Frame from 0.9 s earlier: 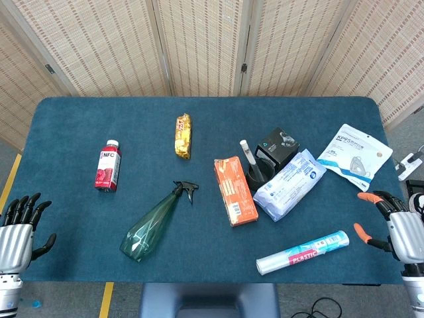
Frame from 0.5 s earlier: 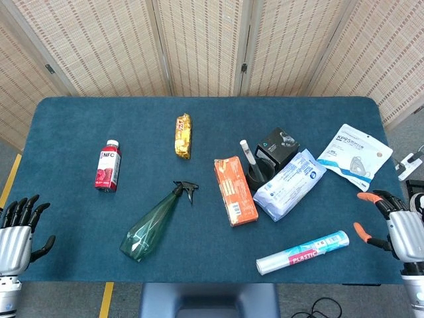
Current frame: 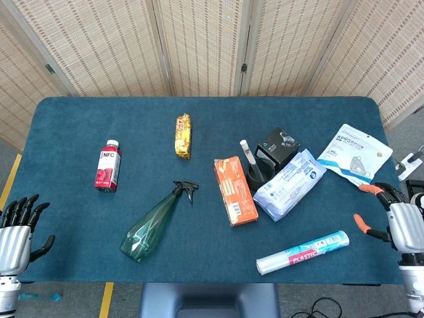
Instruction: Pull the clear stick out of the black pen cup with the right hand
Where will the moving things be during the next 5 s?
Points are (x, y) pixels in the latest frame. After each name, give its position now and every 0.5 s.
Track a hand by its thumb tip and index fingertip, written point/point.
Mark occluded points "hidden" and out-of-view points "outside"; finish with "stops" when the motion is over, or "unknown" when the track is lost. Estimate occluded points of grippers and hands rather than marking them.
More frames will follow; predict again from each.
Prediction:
clear stick with white cap: (252, 161) (252, 161) (252, 161) (252, 161) (252, 162) (250, 162) (252, 163) (261, 162) (275, 159) (280, 159) (291, 158)
right robot hand: (355, 215)/(360, 187) (319, 181)/(315, 156) (281, 169)/(279, 152) (255, 163)/(254, 149) (249, 163)/(250, 151) (247, 162)/(248, 152) (250, 164)/(251, 152) (263, 164)/(264, 150) (277, 162)/(275, 150) (282, 163)/(281, 150) (291, 162)/(291, 151)

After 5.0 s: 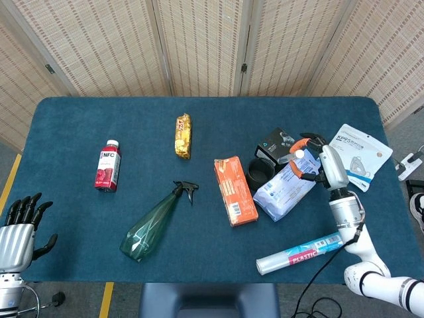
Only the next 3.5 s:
clear stick with white cap: (291, 158) (289, 161) (290, 160) (292, 160) (299, 156) (281, 158) (268, 158) (274, 158)
right robot hand: (291, 162)/(291, 151) (291, 164)/(290, 153) (291, 164)/(291, 153) (293, 164)/(293, 153) (297, 161)/(297, 150) (282, 161)/(282, 150) (269, 162)/(268, 151) (274, 170)/(280, 136)

